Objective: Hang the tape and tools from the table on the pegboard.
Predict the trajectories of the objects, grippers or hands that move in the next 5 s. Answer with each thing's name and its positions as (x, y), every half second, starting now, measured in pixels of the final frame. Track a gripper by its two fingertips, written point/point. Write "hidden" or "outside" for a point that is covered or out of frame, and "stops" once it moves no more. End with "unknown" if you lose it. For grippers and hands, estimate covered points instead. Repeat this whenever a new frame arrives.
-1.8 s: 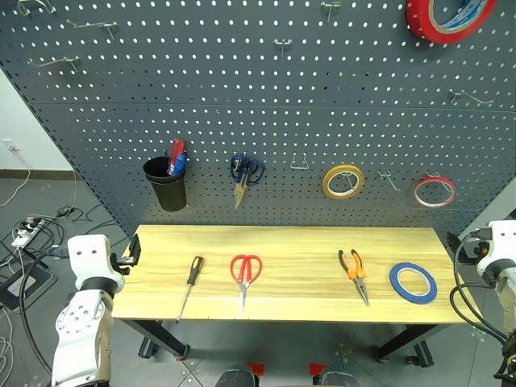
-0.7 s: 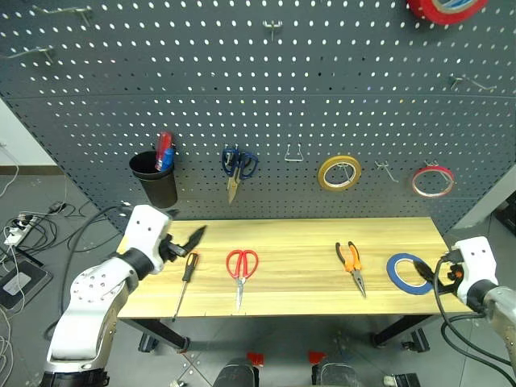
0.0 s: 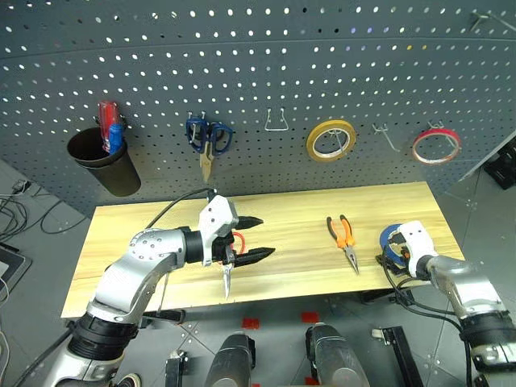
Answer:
blue tape roll: (401, 244) (400, 243) (398, 233) (389, 186) (380, 139) (379, 148) (377, 145) (377, 144) (377, 144) (380, 146) (383, 147)
orange-handled pliers: (343, 240) (342, 239) (343, 238) (343, 236) (342, 235) (339, 233) (338, 233) (338, 232) (301, 172) (262, 81) (263, 70)
left gripper: (276, 249)/(264, 222) (291, 254)/(280, 224) (303, 251)/(293, 218) (303, 226)/(289, 194) (303, 200)/(285, 169) (264, 233)/(254, 204) (259, 246)/(251, 216) (256, 246)/(247, 217) (242, 217)/(224, 193) (235, 197)/(209, 177) (242, 190)/(214, 169)
right gripper: (377, 256)/(396, 238) (381, 255)/(392, 242) (382, 247)/(389, 238) (368, 209)/(383, 201) (354, 171)/(377, 163) (334, 227)/(362, 221) (325, 236)/(350, 231) (330, 235)/(345, 232) (294, 178)/(305, 175) (253, 94)/(266, 90) (254, 86)/(268, 82)

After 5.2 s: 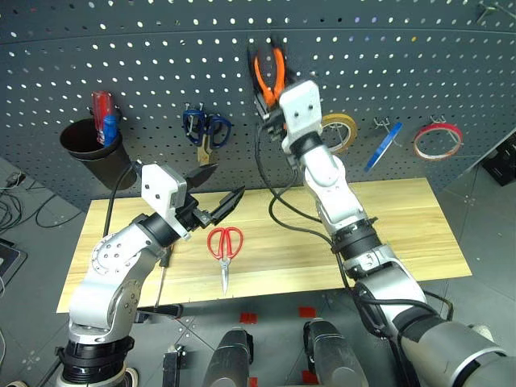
orange-handled pliers: (270, 85) (279, 102) (279, 103) (284, 103) (287, 103) (289, 104) (286, 103) (289, 103) (288, 103) stops
red-handled scissors: (225, 254) (225, 254) (225, 254) (227, 253) (227, 252) (223, 250) (220, 254) (194, 209) (210, 165) (210, 152) (210, 143)
left gripper: (245, 186)/(218, 164) (239, 184)/(210, 165) (236, 231)/(200, 227) (235, 263)/(198, 259) (238, 263)/(207, 260) (223, 258)/(213, 256) (220, 260)/(211, 257) (195, 220)/(185, 217) (206, 183)/(194, 175) (208, 184)/(179, 178) (210, 195)/(163, 190)
right gripper: (261, 101)/(275, 98) (257, 123)/(285, 119) (268, 219)/(290, 198) (261, 275)/(275, 244) (260, 290)/(273, 254) (268, 282)/(281, 247) (272, 255)/(285, 216) (272, 244)/(286, 204) (270, 223)/(286, 180) (264, 209)/(280, 168) (256, 198)/(273, 156)

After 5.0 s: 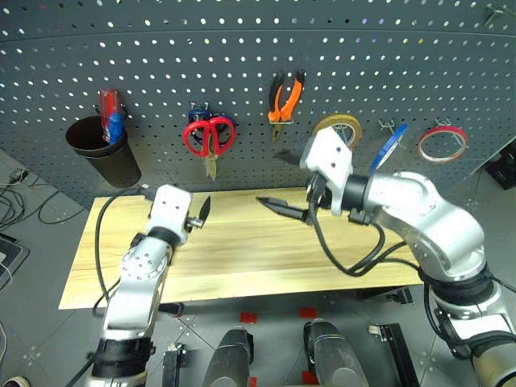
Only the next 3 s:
blue tape roll: (388, 148) (388, 144) (389, 143) (387, 147) (384, 157) (378, 161) hidden
orange-handled pliers: (284, 104) (283, 99) (282, 96) (284, 102) (286, 116) (281, 126) (277, 130)
red-handled scissors: (210, 143) (207, 142) (204, 143) (208, 146) (215, 154) (214, 160) (212, 164)
black and orange screwdriver: (166, 267) (164, 264) (164, 262) (164, 237) (158, 176) (93, 84) (95, 128)
left gripper: (210, 195)/(163, 190) (188, 233)/(147, 229) (179, 248)/(151, 244) (172, 222)/(158, 220) (167, 163)/(151, 162) (98, 66)/(76, 65) (91, 85)/(49, 85)
right gripper: (256, 198)/(273, 156) (235, 235)/(251, 193) (222, 249)/(238, 207) (226, 235)/(241, 192) (230, 209)/(246, 160) (228, 183)/(247, 134) (225, 179)/(243, 130)

